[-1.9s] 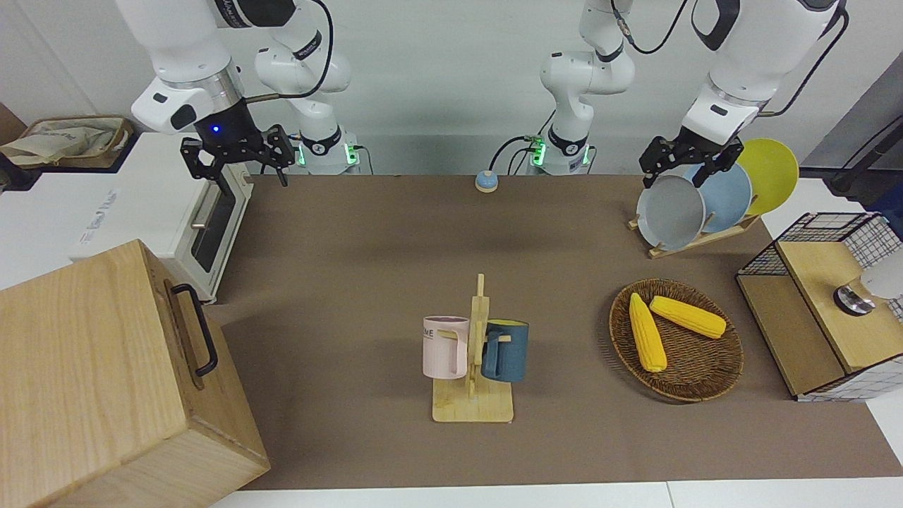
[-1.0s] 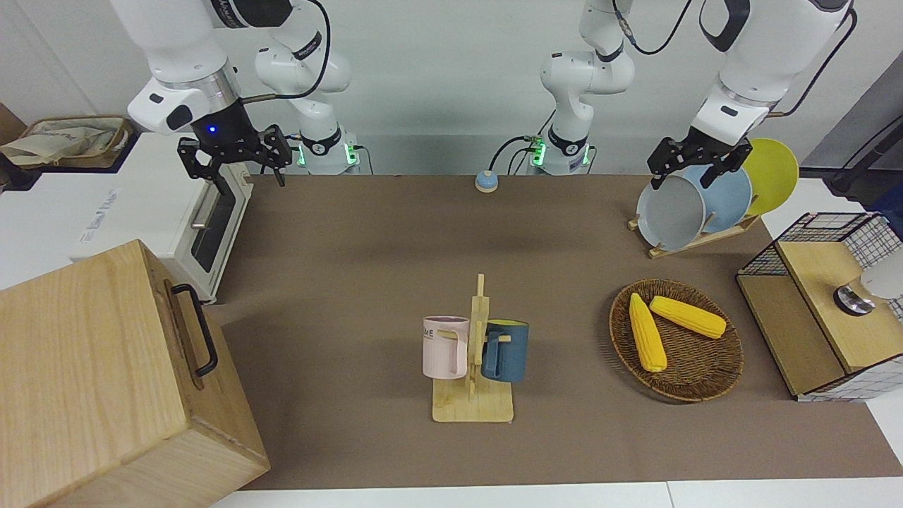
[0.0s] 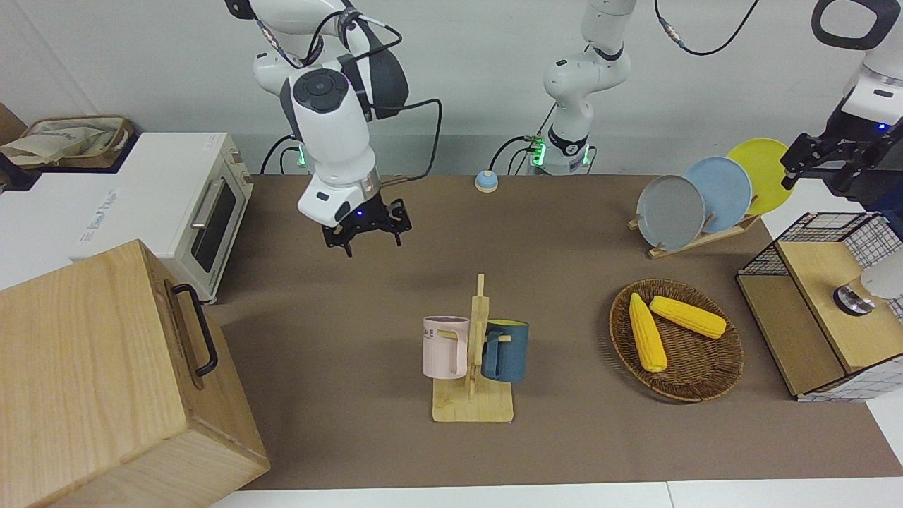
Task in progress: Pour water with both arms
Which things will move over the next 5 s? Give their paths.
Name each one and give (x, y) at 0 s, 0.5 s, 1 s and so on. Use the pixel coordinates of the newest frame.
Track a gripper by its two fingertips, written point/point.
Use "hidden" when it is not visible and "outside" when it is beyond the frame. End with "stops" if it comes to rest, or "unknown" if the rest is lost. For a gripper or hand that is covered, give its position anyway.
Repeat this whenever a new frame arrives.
pink mug: (446, 347) (446, 347) (446, 347) (446, 347) (443, 350) (442, 349) (438, 343) (424, 335) (407, 326) (381, 317) (392, 277)
white bottle with silver cap: (878, 281) (878, 281) (878, 281) (878, 281) (878, 281) (878, 281) (879, 281) (886, 280) (890, 264) (890, 235) (882, 221)
left gripper: (350, 257)/(399, 246) (386, 291)/(435, 279) (389, 313)/(438, 301) (396, 330)/(439, 317) (414, 338)/(428, 331) (415, 339)/(423, 334) (412, 335)/(419, 330) (399, 326)/(406, 321) (383, 316)/(390, 312) (357, 307)/(365, 302) (368, 270)/(377, 265)
right gripper: (786, 188)/(838, 193) (827, 204)/(875, 209) (856, 233)/(900, 237) (867, 256)/(902, 253) (869, 271)/(902, 267) (871, 280)/(901, 270) (875, 282)/(901, 271) (886, 278)/(902, 268) (898, 259)/(902, 250) (902, 227)/(902, 219) (887, 218)/(899, 210)

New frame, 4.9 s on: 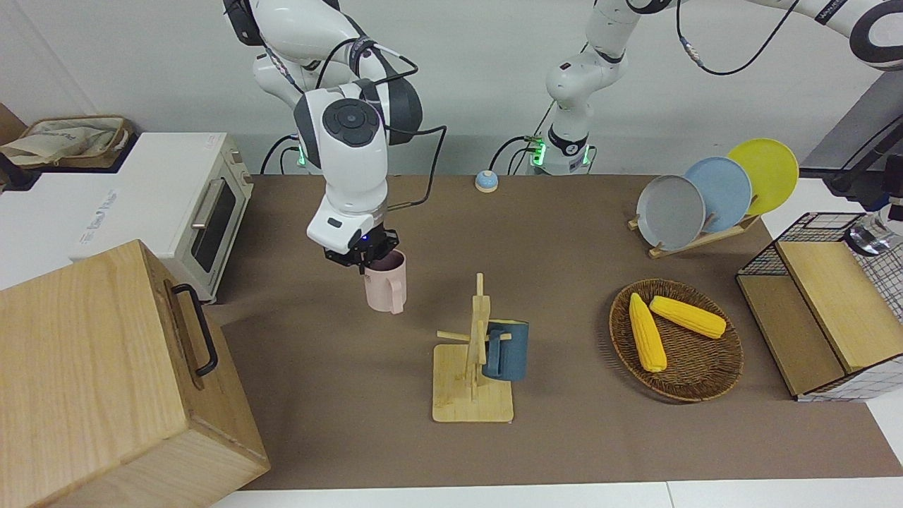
pink mug: (385, 281) (436, 251) (501, 233) (532, 245) (541, 252) stops
white bottle with silver cap: (886, 223) (853, 210) (781, 212) (728, 212) (716, 213) (696, 214) (660, 211) (631, 201) (603, 190) (582, 182) (565, 179)
left gripper: (361, 274)/(370, 270) (416, 243)/(426, 237) (485, 225)/(495, 220) (519, 236)/(529, 230) (525, 240)/(547, 235) (491, 226)/(529, 226) (414, 205)/(464, 210) (328, 194)/(382, 197) (235, 181)/(293, 181) (198, 172)/(256, 171) (205, 174)/(262, 174)
right gripper: (895, 217)/(902, 210) (836, 219)/(870, 208) (759, 221)/(795, 210) (707, 222)/(742, 213) (694, 222)/(730, 214) (674, 223)/(710, 216) (640, 218)/(676, 212) (611, 207)/(646, 202) (585, 195)/(619, 192) (565, 186)/(597, 183) (549, 181)/(582, 179)

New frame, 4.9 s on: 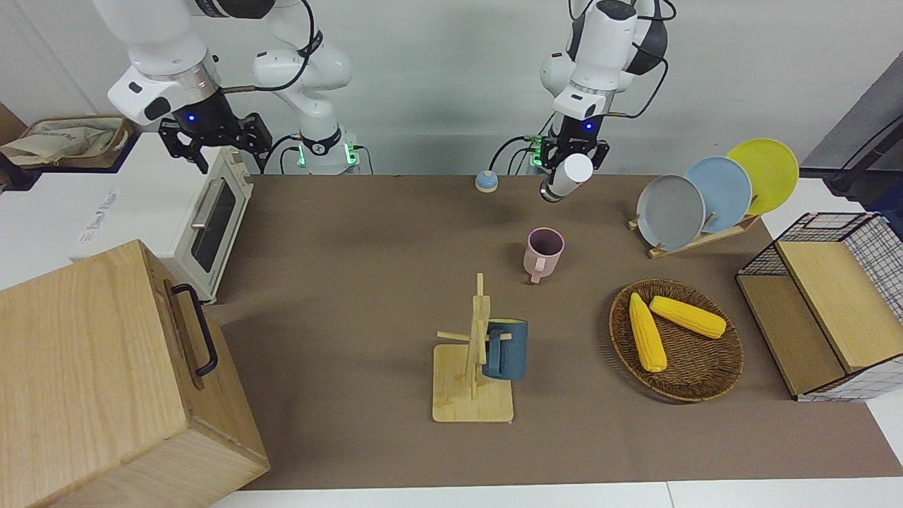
white bottle with silver cap: (567, 178) (554, 183) (550, 190) (548, 197) (550, 206) stops
right gripper: (550, 181)/(584, 178) (537, 185)/(570, 184) (533, 190)/(567, 191) (529, 196)/(565, 199) stops

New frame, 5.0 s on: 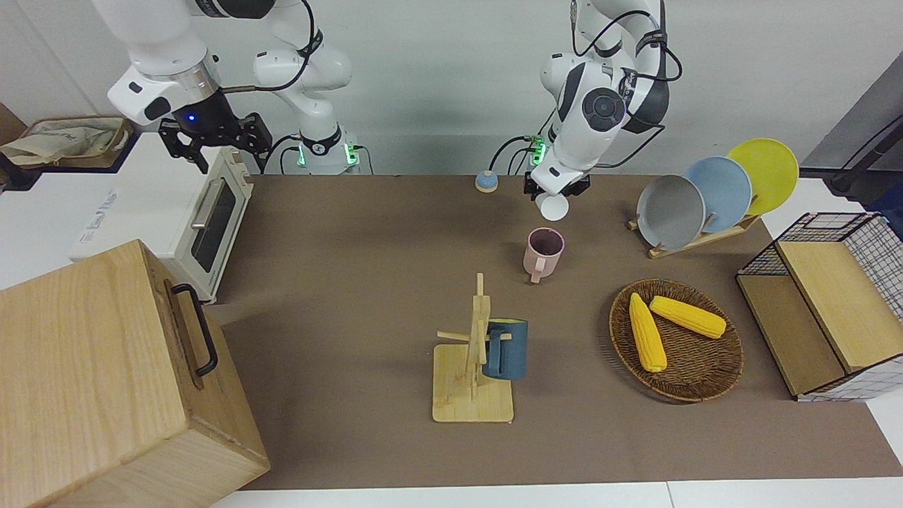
white bottle with silver cap: (552, 205) (552, 205) (546, 202) (553, 203) (582, 205) (662, 205) (744, 213) (825, 224) (870, 246) (878, 264) (880, 271)
right gripper: (535, 200)/(570, 203) (533, 200)/(569, 203) (529, 201)/(564, 203) (536, 205)/(571, 204) (564, 211)/(600, 207) (641, 213)/(677, 205) (724, 221)/(758, 211) (806, 230)/(841, 218) (859, 249)/(890, 236) (873, 264)/(901, 252) (875, 270)/(902, 259)

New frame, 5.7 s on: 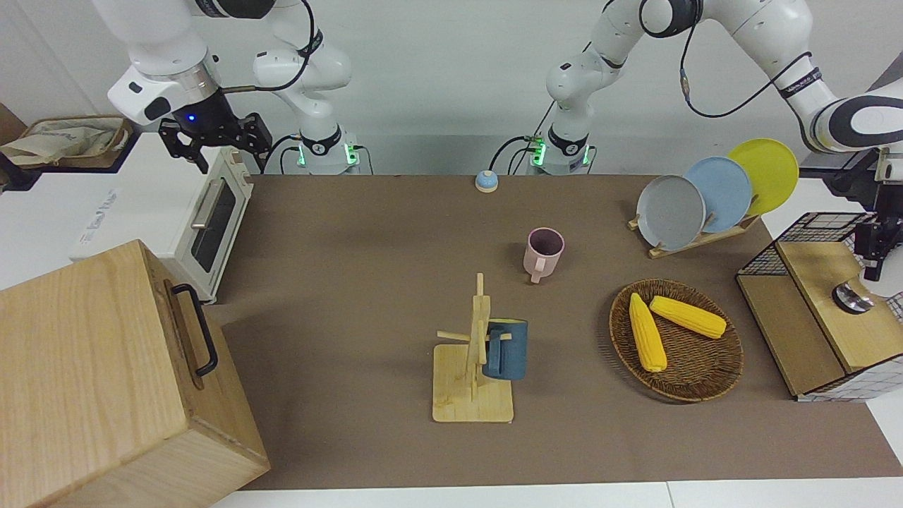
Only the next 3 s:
right gripper: (871, 279)/(900, 268) (873, 271)/(902, 263) (866, 247)/(902, 246) (830, 232)/(871, 232) (794, 217)/(840, 218) (757, 203)/(807, 205) (711, 202)/(759, 205)

